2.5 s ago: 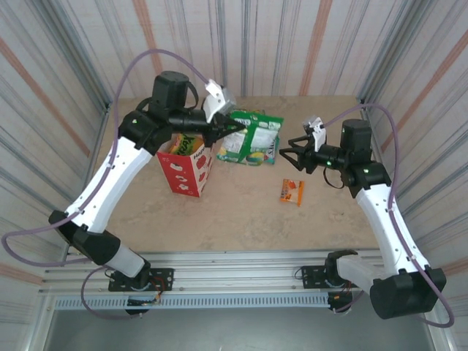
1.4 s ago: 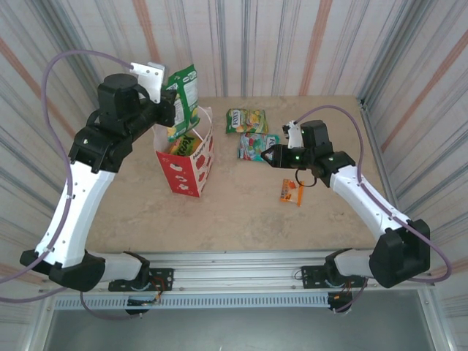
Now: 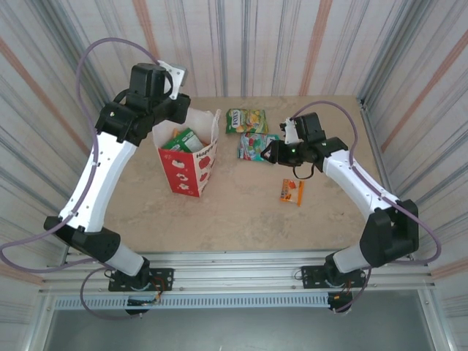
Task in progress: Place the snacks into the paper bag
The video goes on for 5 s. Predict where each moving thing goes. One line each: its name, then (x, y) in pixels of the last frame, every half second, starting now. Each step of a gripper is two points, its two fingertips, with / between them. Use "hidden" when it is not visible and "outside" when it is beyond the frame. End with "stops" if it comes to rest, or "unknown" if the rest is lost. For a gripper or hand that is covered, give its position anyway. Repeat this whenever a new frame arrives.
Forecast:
teal Fox's candy bag: (258, 147) (258, 147) (258, 147) (255, 146) (256, 149) (257, 152) (257, 154) (252, 150) (233, 115) (199, 96) (186, 113)
robot's left gripper: (174, 98)/(188, 102) (185, 99)/(200, 104) (207, 100)/(218, 105) (224, 109)/(233, 114) (223, 108)/(232, 114) (234, 117)/(242, 133) (247, 130)/(251, 150) (253, 143)/(253, 148) (240, 113)/(242, 116) (186, 73)/(190, 75) (184, 114)/(188, 115)
robot's right gripper: (262, 156)/(274, 158) (272, 139)/(283, 144) (268, 147)/(278, 152) (267, 147)/(270, 149) (270, 138)/(270, 138) (273, 142)/(273, 142) (274, 153)/(274, 153) (271, 148)/(271, 148) (278, 137)/(291, 124) (270, 140)/(283, 138) (260, 149)/(273, 149)

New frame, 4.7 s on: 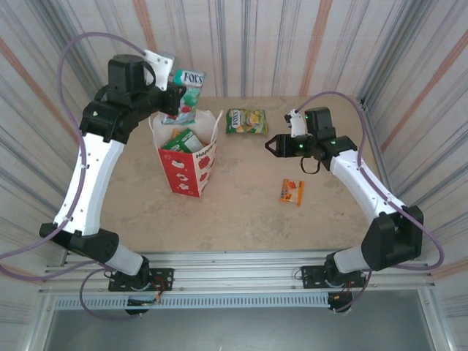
teal Fox's candy bag: (184, 97) (188, 123) (190, 141) (192, 146) stops
yellow-green Fox's candy bag: (246, 121) (246, 121) (246, 121) (246, 121) (246, 121) (247, 122) (247, 125) (248, 127) (267, 134) (261, 139) (251, 160)
robot's left gripper: (180, 89)/(184, 90) (187, 120)/(190, 121) (184, 133)/(193, 135) (184, 112)/(200, 115) (186, 107)/(203, 109) (187, 108)/(203, 110) (187, 108)/(203, 110) (187, 103)/(203, 105) (199, 104)/(214, 110) (217, 108)/(228, 123) (239, 133)/(242, 157)
robot's right gripper: (266, 146)/(279, 146) (258, 151)/(271, 151) (256, 151)/(269, 152) (260, 131)/(271, 138) (256, 133)/(264, 145) (258, 127)/(263, 139) (262, 124)/(264, 129) (266, 129)/(266, 129) (272, 121)/(272, 121) (268, 129)/(268, 129) (263, 153)/(263, 153)

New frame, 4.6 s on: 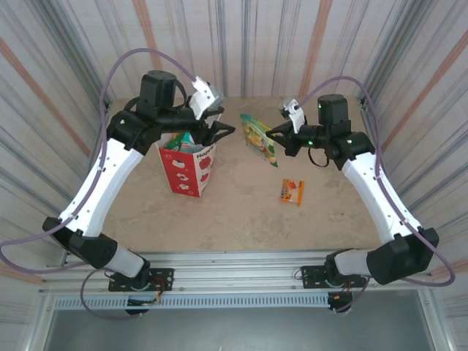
yellow-green Fox's candy bag: (259, 140) (249, 165) (248, 164) (237, 144) (204, 92) (184, 97) (174, 92) (175, 104) (182, 127) (189, 143) (189, 144)
robot's left gripper: (223, 112)/(233, 130) (241, 136)/(243, 160) (250, 154)/(250, 160) (240, 137)/(240, 138) (193, 76)/(193, 76) (176, 95)/(176, 95) (162, 75)/(163, 75) (181, 105)/(181, 105) (184, 118)/(184, 118) (175, 115)/(190, 116) (191, 116)/(205, 120)
robot's right gripper: (267, 135)/(267, 135) (262, 155)/(262, 155) (261, 155)/(261, 155) (268, 147)/(276, 131) (269, 137)/(280, 129) (263, 143)/(274, 140) (260, 146)/(272, 144) (260, 148)/(271, 148) (260, 150)/(272, 151) (272, 152)/(285, 155) (287, 177)/(302, 182)

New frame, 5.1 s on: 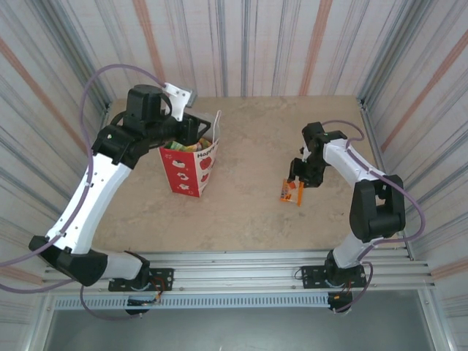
small orange snack packet: (292, 192) (292, 191) (289, 187) (272, 167) (254, 148) (238, 131) (222, 123) (193, 123) (169, 125) (165, 139) (165, 139)
robot's left gripper: (196, 120)/(209, 125) (206, 132)/(217, 138) (207, 132)/(217, 138) (212, 136)/(221, 142) (222, 143)/(231, 148) (232, 138)/(236, 141) (214, 121)/(215, 122) (170, 109)/(172, 109) (160, 125)/(167, 126) (186, 127)/(201, 132) (206, 137)/(219, 143)
robot's right gripper: (289, 182)/(303, 186) (295, 188)/(304, 192) (296, 190)/(298, 191) (284, 164)/(285, 164) (258, 132)/(258, 132) (244, 131)/(244, 131) (244, 128)/(253, 127) (252, 136)/(262, 136) (252, 146)/(262, 146) (256, 147)/(267, 148) (260, 146)/(271, 148)

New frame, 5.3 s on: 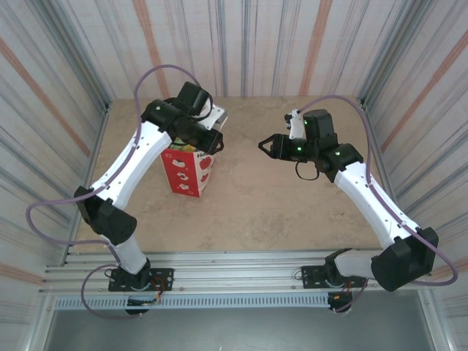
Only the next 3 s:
yellow-green Fox's candy bag: (189, 144) (195, 145) (242, 154) (245, 154) stops
red and white paper bag: (188, 154) (195, 154) (242, 161) stops
robot's left gripper: (210, 143)/(222, 148) (222, 147)/(222, 147) (270, 152)/(271, 153) (254, 127)/(274, 140) (145, 114)/(175, 117) (133, 178)/(159, 176) (140, 168)/(164, 167)
robot's right gripper: (260, 146)/(271, 148) (268, 145)/(279, 148) (290, 146)/(300, 151) (297, 146)/(308, 152) (317, 144)/(337, 154) (315, 165)/(337, 171) (305, 165)/(327, 166)

